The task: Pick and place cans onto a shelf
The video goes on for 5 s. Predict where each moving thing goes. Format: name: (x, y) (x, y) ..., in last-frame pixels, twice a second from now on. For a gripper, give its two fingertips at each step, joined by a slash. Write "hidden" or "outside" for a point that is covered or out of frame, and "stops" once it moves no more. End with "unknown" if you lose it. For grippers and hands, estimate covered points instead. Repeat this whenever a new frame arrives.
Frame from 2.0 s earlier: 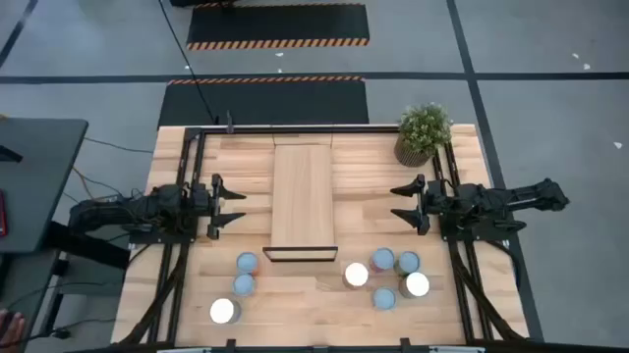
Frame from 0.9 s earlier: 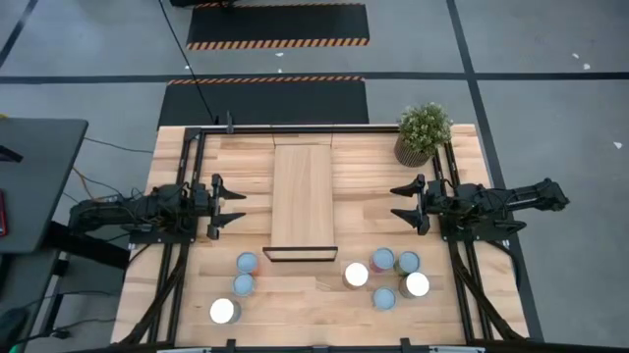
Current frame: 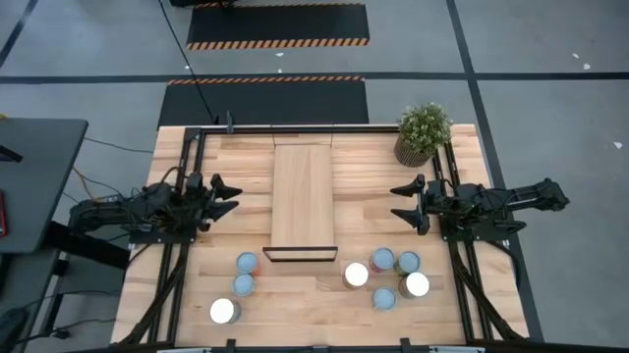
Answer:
robot's left gripper: (242, 192)/(239, 203) (223, 176)/(211, 182) (215, 147)/(205, 155) (229, 147)/(220, 153) (243, 162)/(234, 164) (244, 199)/(246, 204) (224, 270)/(227, 276) (225, 276)/(233, 288) (236, 265)/(249, 278) (244, 267)/(253, 278) (236, 275)/(254, 292)
robot's right gripper: (390, 209)/(390, 190) (392, 199)/(393, 181) (417, 174)/(410, 160) (398, 177)/(395, 160) (391, 174)/(389, 154) (387, 173)/(387, 152) stops

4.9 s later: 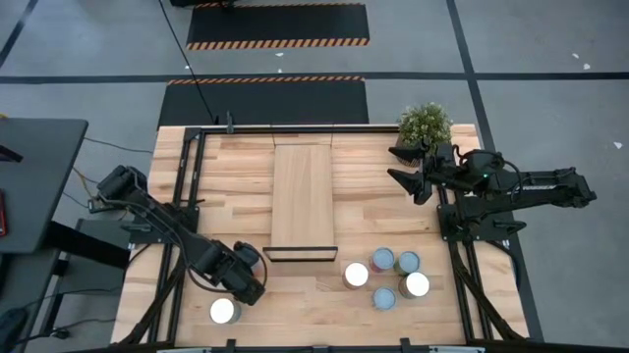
blue-lidded can with brown label: hidden hidden hidden hidden hidden hidden hidden hidden (292, 199) (298, 192) (306, 183)
robot's left gripper: (238, 275)/(255, 291) (228, 278)/(246, 296) (227, 282)/(246, 299) (230, 281)/(249, 297) (234, 279)/(254, 295) (234, 279)/(251, 291) (226, 274)/(241, 285) (229, 233)/(246, 237) (277, 197)/(292, 198) (299, 177)/(314, 183) (307, 169)/(323, 175)
robot's right gripper: (387, 170)/(388, 149) (385, 171)/(387, 150) (385, 169)/(388, 148) (386, 166)/(389, 146) (386, 165)/(390, 145) (386, 166)/(390, 145) (386, 165)/(390, 145) (382, 167)/(385, 147) (373, 171)/(379, 152) (372, 182)/(379, 163) (372, 183)/(379, 164)

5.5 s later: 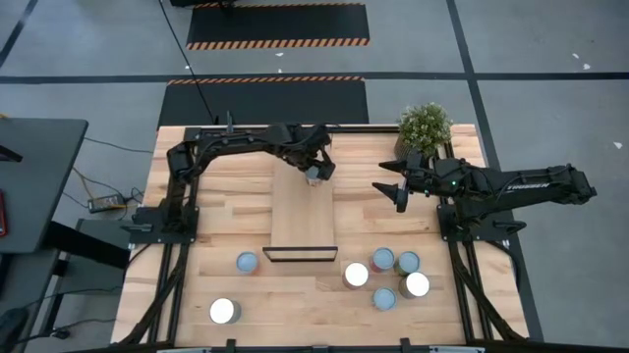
blue-lidded can with brown label: (313, 175) hidden hidden hidden hidden (318, 158) stops
robot's left gripper: (306, 166)/(325, 174) (308, 157)/(320, 177) (311, 163)/(310, 187) (316, 155)/(316, 179) (315, 142)/(320, 164) (308, 174)/(314, 198) (281, 187)/(293, 212) (236, 221)/(255, 238) (220, 259)/(240, 273) (224, 268)/(242, 282) (229, 265)/(245, 284)
robot's right gripper: (372, 183)/(378, 164) (371, 184)/(377, 165) (372, 183)/(377, 164) (372, 181)/(377, 163) (372, 181)/(377, 163) (373, 184)/(376, 167) (373, 187)/(376, 169) (373, 186)/(376, 168) (373, 189)/(375, 171) (369, 198)/(371, 179) (369, 195)/(371, 176)

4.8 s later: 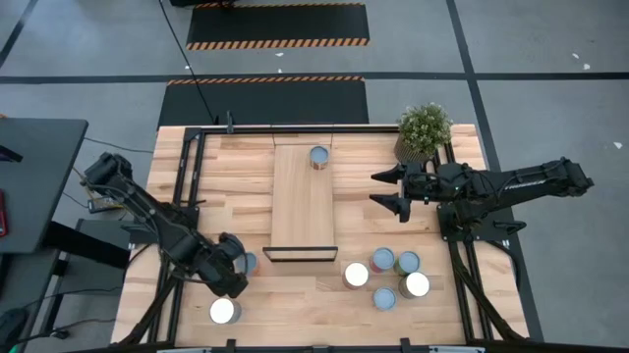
blue-lidded can with red label: (248, 264) (248, 264) hidden hidden hidden (263, 200) (300, 182) (310, 187) (313, 191) stops
robot's left gripper: (228, 265)/(244, 283) (231, 263)/(247, 281) (237, 259)/(254, 276) (239, 258)/(252, 270) (221, 235)/(237, 243) (260, 204)/(275, 202) (297, 181)/(311, 183) (305, 185)/(318, 193) (309, 183)/(324, 196) (307, 169)/(317, 189) (300, 175)/(304, 198)

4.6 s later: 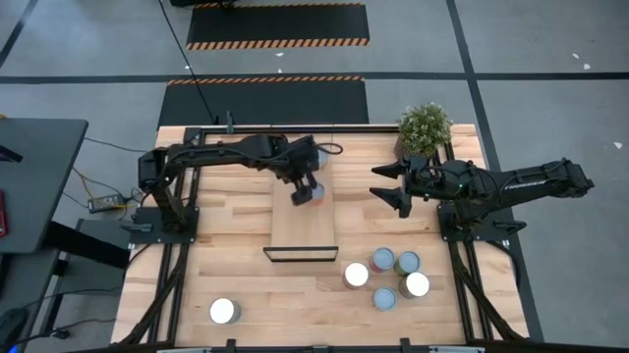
robot's left gripper: (302, 172)/(310, 194) (299, 173)/(305, 197) (295, 168)/(308, 187) (315, 178)/(319, 203) (313, 169)/(319, 192) (299, 170)/(307, 193) (319, 177)/(327, 199) (321, 182)/(324, 193) (319, 183)/(319, 184) (319, 188)/(319, 188) (321, 175)/(321, 175)

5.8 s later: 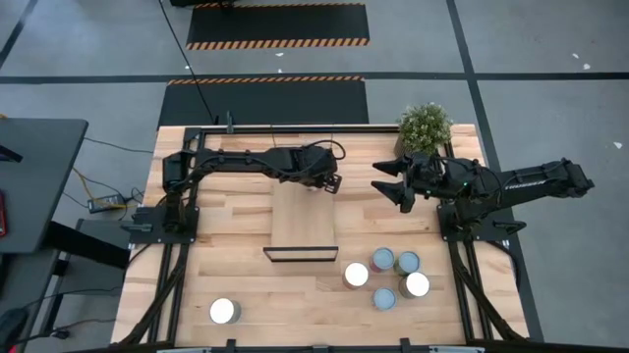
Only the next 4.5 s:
robot's left gripper: (320, 177)/(322, 178) (314, 172)/(325, 181) (301, 168)/(307, 175) (299, 166)/(303, 173) (296, 167)/(299, 173) (297, 164)/(301, 170) (297, 165)/(302, 171) (303, 165)/(306, 171) (305, 175)/(309, 181) (299, 171)/(303, 177)
robot's right gripper: (370, 183)/(372, 165) (369, 189)/(371, 170) (355, 196)/(359, 178) (345, 196)/(351, 178) (340, 192)/(348, 173) (333, 201)/(340, 181) (325, 189)/(333, 170) (324, 186)/(333, 168) (330, 176)/(339, 158) (331, 185)/(339, 166)

